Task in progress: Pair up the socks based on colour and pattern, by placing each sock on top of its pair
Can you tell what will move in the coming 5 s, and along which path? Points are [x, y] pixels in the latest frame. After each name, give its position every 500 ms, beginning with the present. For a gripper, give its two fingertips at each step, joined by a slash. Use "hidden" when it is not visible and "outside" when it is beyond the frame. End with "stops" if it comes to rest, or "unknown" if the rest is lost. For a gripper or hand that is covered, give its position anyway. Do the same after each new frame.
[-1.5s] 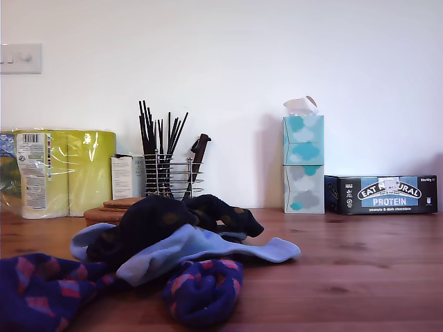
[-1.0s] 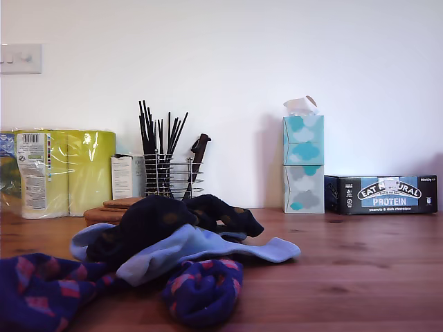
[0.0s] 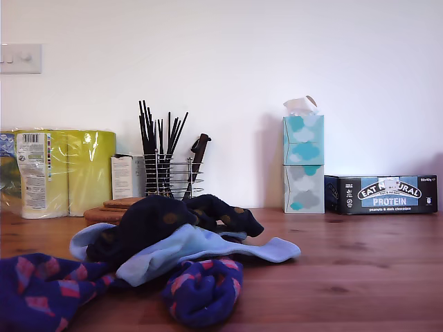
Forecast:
navy sock with yellow pineapples: [144, 227] [144, 227] [144, 227] [144, 227] [144, 228] [159, 203] [210, 161] [269, 181] [290, 159] [316, 136] [329, 152]
navy sock with yellow pineapples: [209, 216] [209, 216] [209, 216] [209, 216] [209, 216] [205, 214] [215, 203] [229, 214] [213, 218] [198, 219] [198, 219]
left gripper: outside outside [90, 125]/[88, 127] [115, 155]/[114, 155] [156, 206]/[157, 201] [169, 156]/[170, 153] [238, 61]/[240, 58] [308, 101]/[310, 98] [319, 82]/[322, 80] [320, 48]/[323, 45] [327, 59]/[329, 56]
right gripper: outside outside [376, 21]/[371, 15] [379, 22]/[374, 15] [384, 23]/[378, 15] [384, 25]/[379, 16] [385, 30]/[379, 22] outside outside outside outside

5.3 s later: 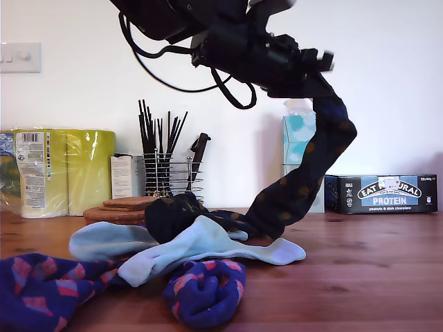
navy sock with yellow pineapples: [306, 178] [377, 217] [394, 258] [395, 266] stops
navy sock with yellow pineapples: [198, 219] [198, 219] [198, 219] [198, 219] [198, 219] [198, 219] [198, 219] [217, 188] [246, 156] [261, 154] [262, 153]
left gripper: [331, 97]/[333, 94] [416, 148]/[421, 142] [393, 163]/[426, 143] [281, 145]/[292, 138] [230, 160]/[236, 156] [198, 185]/[207, 180] [166, 209]/[179, 204] [193, 154]/[202, 150] [238, 84]/[244, 81] [249, 72]/[256, 67] [250, 69]/[257, 65]
right gripper: outside outside outside [420, 35]/[415, 30] [415, 42]/[409, 36] [408, 49]/[403, 43] [401, 57]/[397, 51] [381, 33]/[377, 27] outside [272, 70]/[278, 46] [273, 72]/[270, 63]

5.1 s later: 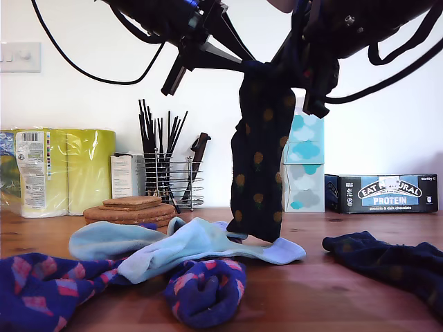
navy sock with yellow pineapples: [395, 266] [395, 266] [396, 266] [396, 266] [396, 266] [396, 270] [396, 270] [395, 276] [392, 278] [390, 278] [379, 277]
navy sock with yellow pineapples: [262, 153] [294, 141] [327, 127] [352, 155] [395, 176] [400, 246] [396, 258] [393, 263] [391, 265] [389, 268] [377, 270]
left gripper: [250, 69]/[257, 64] [214, 83]/[219, 79] [181, 104]/[184, 101] [161, 123]/[164, 121] [155, 111]/[160, 107] [159, 107]/[164, 103] [163, 102]/[168, 98] [166, 100]/[171, 95] [160, 102]/[165, 97] [153, 104]/[158, 99] [152, 104]/[156, 100]
right gripper: [273, 72]/[269, 68] [302, 57]/[298, 53] [330, 38]/[326, 35] [359, 67]/[353, 65] [422, 91]/[414, 88] outside outside [442, 173]/[434, 171] [430, 212]/[422, 209] [415, 261]/[407, 257] [374, 261]/[367, 257]

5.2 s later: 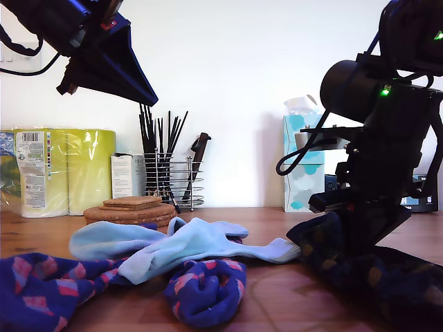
light blue sock: [201, 249] [201, 249] [201, 249] [200, 250] [187, 253] [135, 256] [64, 257] stops
light blue sock: [145, 239] [145, 239] [145, 239] [145, 239] [136, 240] [93, 243] [57, 247] stops
purple sock with pink diamonds: [204, 285] [204, 285] [204, 285] [204, 285] [196, 285] [149, 283] [72, 281] stops
purple sock with pink diamonds: [48, 289] [48, 289] [48, 289] [48, 289] [43, 289] [21, 284] [4, 256] [4, 256] [4, 256] hidden hidden
left gripper: [152, 104]/[156, 100] [157, 104]/[161, 100] [197, 150]/[200, 146] [226, 199]/[228, 196] [206, 250]/[208, 247] [155, 253]/[158, 250] [81, 250]/[84, 248] [113, 154]/[116, 151] [46, 168]/[51, 165] [15, 245]/[57, 241] [36, 265]/[48, 261]
right gripper: [356, 256]/[349, 252] [348, 104]/[344, 101] outside outside outside outside outside [435, 17]/[429, 8] [402, 23]/[396, 11] [399, 19]/[393, 7] [396, 22]/[390, 10]

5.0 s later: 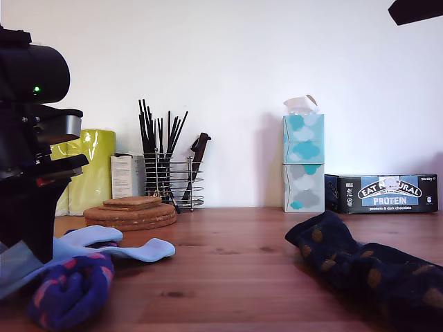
light blue sock: [64, 261] [158, 181] [205, 239] [230, 268] [247, 284] [247, 284] [247, 284] [249, 284] [248, 282] [244, 279] [244, 279]
purple sock with pink diamonds: [72, 281] [82, 279] stops
left gripper: [36, 265]/[48, 261] [130, 156]/[141, 156] [185, 222]/[197, 222] [222, 231]/[232, 229] [252, 215]/[258, 211] [237, 244]/[239, 241] [244, 265]/[246, 259] [246, 268]/[251, 262] [237, 267]/[245, 262] [222, 265]/[230, 260] [230, 170]/[235, 166]
right gripper: [396, 22]/[390, 10] [396, 22]/[390, 10] [394, 20]/[388, 8] [393, 18]/[386, 6] [391, 15]/[385, 3] [387, 2]/[383, 0] [410, 30]/[403, 18] [410, 30]/[403, 18] [410, 31]/[403, 18] [410, 32]/[403, 19] [396, 23]/[390, 12]

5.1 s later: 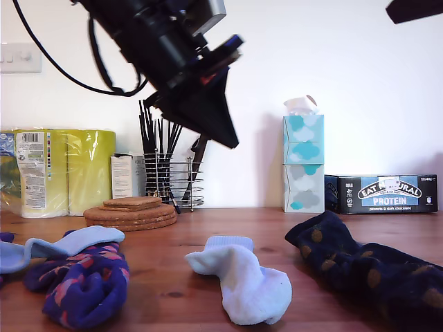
light blue sock: [244, 279] [244, 279] [244, 279] [244, 279] [244, 279] [244, 279] [244, 279] [244, 279] [244, 279] [262, 281] [283, 284]
light blue sock: [57, 247] [57, 247] [57, 247] [57, 247] [57, 247] [54, 231] [79, 220] [133, 205] [186, 218] [203, 239] [216, 259]
left gripper: [233, 146]/[237, 142] [140, 162]/[143, 159] [55, 180]/[68, 181] [30, 236]/[38, 233] [37, 259]/[42, 254] [38, 232]/[43, 228] [74, 195]/[82, 194] [129, 167]/[137, 166] [179, 179]/[186, 176] [209, 177]/[218, 173] [236, 170]/[249, 165]
right gripper: [393, 21]/[387, 10] [347, 34]/[342, 25] [327, 45]/[321, 34] [323, 40]/[318, 29] [322, 37]/[317, 26] [322, 37]/[316, 26] [322, 37]/[316, 26] [321, 37]/[316, 25] [319, 32]/[313, 20] [320, 43]/[315, 32] [323, 57]/[317, 46]

